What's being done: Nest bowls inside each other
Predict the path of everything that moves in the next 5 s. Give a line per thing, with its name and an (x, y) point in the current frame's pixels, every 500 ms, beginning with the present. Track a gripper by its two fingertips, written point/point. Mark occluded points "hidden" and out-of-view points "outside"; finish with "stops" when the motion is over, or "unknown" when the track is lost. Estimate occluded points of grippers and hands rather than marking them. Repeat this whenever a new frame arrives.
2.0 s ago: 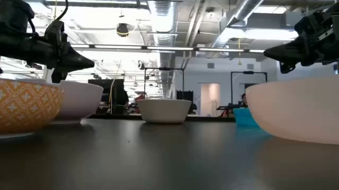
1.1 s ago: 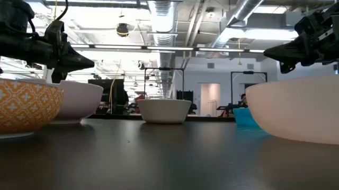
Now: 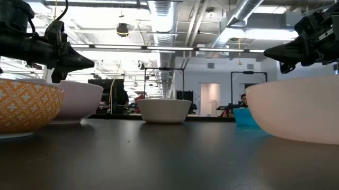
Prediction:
pale pink bowl: (324, 109) (324, 109) (324, 109) (324, 109) (324, 109) (324, 109) (324, 109) (309, 104) (235, 80) (161, 56) (102, 47)
left gripper: (94, 63)/(94, 65) (94, 63)/(94, 65) (94, 57)/(94, 59) (95, 42)/(95, 44) (107, 35)/(106, 37) (109, 39)/(107, 41) (107, 44)/(104, 47) (103, 48)/(99, 51) (93, 47)/(88, 49) (84, 45)/(76, 47) (91, 26)/(84, 28)
right gripper: (264, 52)/(264, 54) (263, 53)/(263, 55) (262, 49)/(262, 51) (261, 40)/(261, 42) (258, 12)/(259, 14) (269, 32)/(272, 34) (284, 65)/(290, 66) (286, 88)/(293, 89) (233, 72)/(239, 74) (180, 56)/(184, 59) (125, 58)/(129, 62)

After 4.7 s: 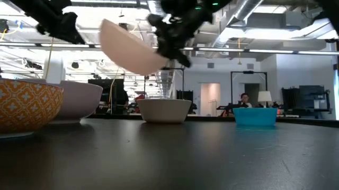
pale pink bowl: (132, 49) (81, 46) (72, 55) (65, 70) (61, 84) (60, 89) stops
white bowl: (164, 111) (164, 111) (164, 111) (164, 111) (164, 111) (164, 111) (164, 111) (149, 98) (123, 77) (98, 56) (84, 51)
left gripper: (85, 43)/(77, 44) (95, 15)/(88, 17) (93, 20)/(87, 23) (93, 23)/(86, 26) (92, 25)/(86, 29) (93, 28)/(87, 32) (93, 30)/(88, 35) stops
right gripper: (157, 51)/(159, 54) (104, 62)/(109, 67) (96, 72)/(102, 76) (91, 75)/(100, 81) (92, 70)/(101, 81) (118, 75)/(126, 85) (160, 88)/(167, 92) (164, 85)/(171, 87) (143, 72)/(148, 75) (123, 59)/(126, 62) (110, 59)/(112, 65)

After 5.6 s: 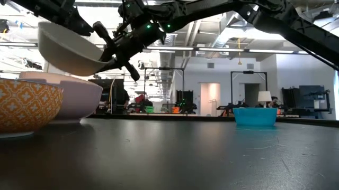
white bowl: (70, 51) (69, 58) (67, 61) (66, 66) (63, 75) (60, 85) (59, 88) stops
left gripper: (94, 31)/(90, 35) (94, 29)/(90, 34) (94, 29)/(90, 33) (94, 29)/(91, 33) (94, 30)/(90, 34) (94, 30)/(90, 35) (88, 37)/(86, 44) (76, 58)/(66, 65) (58, 76)/(45, 78) (84, 28)/(87, 43) (89, 3)/(79, 11)
right gripper: (97, 63)/(96, 72) (96, 62)/(99, 72) (93, 59)/(99, 70) (91, 57)/(98, 69) (89, 57)/(97, 70) (86, 57)/(96, 71) (119, 51)/(127, 63) (164, 35)/(172, 45) (181, 28)/(188, 35) (193, 27)/(200, 34) (219, 40)/(226, 46)

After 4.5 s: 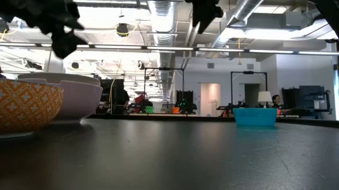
orange patterned bowl: (12, 108) (12, 108) (12, 108) (13, 106) (19, 72) (52, 50) hidden hidden hidden hidden hidden
left gripper: (84, 28)/(87, 43) (89, 3)/(79, 11) (70, 63)/(50, 65) (49, 99)/(30, 99) (43, 65)/(31, 65) (57, 44)/(49, 44) (63, 54)/(57, 54) (60, 68)/(53, 68) (56, 82)/(49, 82) (69, 73)/(64, 75) (108, 45)/(104, 48)
right gripper: (193, 27)/(200, 34) (219, 40)/(226, 46) (226, 52)/(232, 59) (230, 59)/(235, 68) (228, 61)/(233, 68) (215, 58)/(222, 66) (208, 54)/(216, 64) (208, 53)/(216, 63) (208, 51)/(217, 62) (209, 54)/(218, 64) (231, 72)/(242, 76)

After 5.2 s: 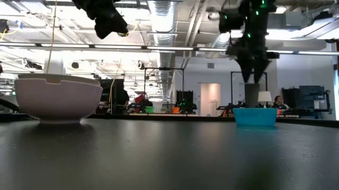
translucent blue bowl: (255, 117) (245, 111) (236, 106) (188, 63) (128, 35) (83, 38) (73, 55) (68, 67) (66, 73) (64, 77) (63, 82)
left gripper: (128, 32)/(124, 35) (127, 26)/(124, 29) (127, 20)/(125, 23) (121, 28)/(119, 31) (107, 39)/(106, 42) (98, 34)/(97, 37) (98, 40)/(97, 43) (98, 41)/(97, 44) (104, 35)/(103, 38) (110, 27)/(110, 30) (117, 19)/(117, 22)
right gripper: (246, 83)/(256, 83) (246, 91)/(253, 91) (245, 99)/(250, 99) (204, 64)/(207, 68) (147, 45)/(149, 49) (103, 50)/(105, 54) (91, 65)/(95, 69) (89, 72)/(94, 75) (117, 60)/(121, 63) (151, 44)/(154, 47) (186, 28)/(188, 31)

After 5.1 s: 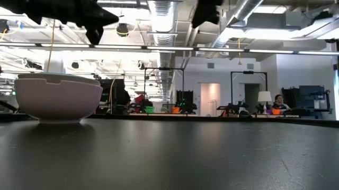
left gripper: (119, 18)/(118, 21) (102, 6)/(102, 9) (98, 22)/(98, 24) (95, 31)/(95, 33) (95, 42)/(95, 44) (95, 53)/(95, 55) (95, 64)/(95, 66) (94, 67)/(94, 69) stops
right gripper: (193, 25)/(194, 28) (205, 33)/(206, 35) (233, 40)/(234, 42) (246, 55)/(246, 58) (247, 62)/(248, 64) (249, 69)/(249, 71) (251, 75)/(251, 78) stops

